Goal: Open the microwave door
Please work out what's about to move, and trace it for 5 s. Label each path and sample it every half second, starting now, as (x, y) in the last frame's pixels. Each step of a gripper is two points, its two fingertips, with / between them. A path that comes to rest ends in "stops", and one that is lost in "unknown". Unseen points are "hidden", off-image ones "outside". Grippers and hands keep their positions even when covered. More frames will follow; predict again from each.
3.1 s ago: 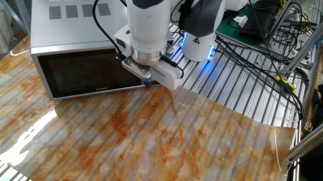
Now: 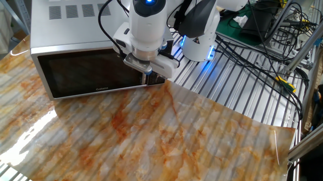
gripper: (146, 77)/(146, 78) (133, 68)/(154, 77) (136, 64)/(157, 72) (136, 64)/(157, 73) (136, 65)/(158, 72) (138, 64)/(159, 72) (138, 65)/(160, 72) (138, 65)/(160, 72) (138, 65)/(160, 72) (145, 67)/(147, 68) (147, 70)/(149, 71)

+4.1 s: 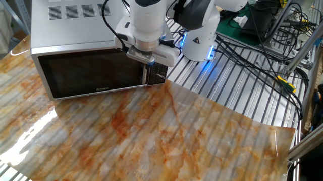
gripper: (138, 65)/(160, 72) (144, 67)/(146, 67) (148, 72)/(150, 73) (150, 75)/(151, 76) (150, 76)/(151, 76) (147, 75)/(152, 77) (147, 75)/(152, 77) (140, 72)/(159, 80) (138, 68)/(159, 77) stops

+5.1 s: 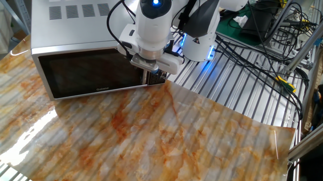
gripper: (137, 68)/(158, 77) (136, 66)/(157, 75) (136, 66)/(157, 75) (136, 65)/(157, 74) (136, 65)/(157, 74) (136, 65)/(157, 74) (136, 65)/(156, 74) (145, 69)/(145, 69) (148, 72)/(148, 72) stops

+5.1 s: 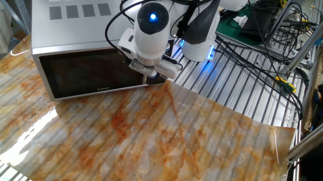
gripper: (148, 72)/(148, 72) (138, 68)/(156, 76) (140, 67)/(159, 78) (143, 64)/(162, 76) (143, 63)/(161, 75) (143, 61)/(161, 73) (143, 61)/(161, 73) (143, 61)/(162, 73) (145, 62)/(163, 74) (147, 64)/(165, 77) (147, 66)/(165, 80)

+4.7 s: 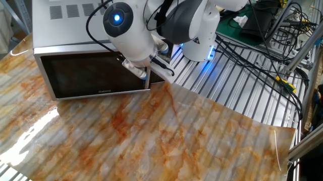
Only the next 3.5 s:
gripper: (148, 65)/(166, 78) (147, 66)/(165, 80) (141, 71)/(161, 84) (138, 71)/(159, 84) (135, 70)/(157, 83) (135, 70)/(157, 83) (135, 70)/(157, 83) (141, 71)/(141, 71)

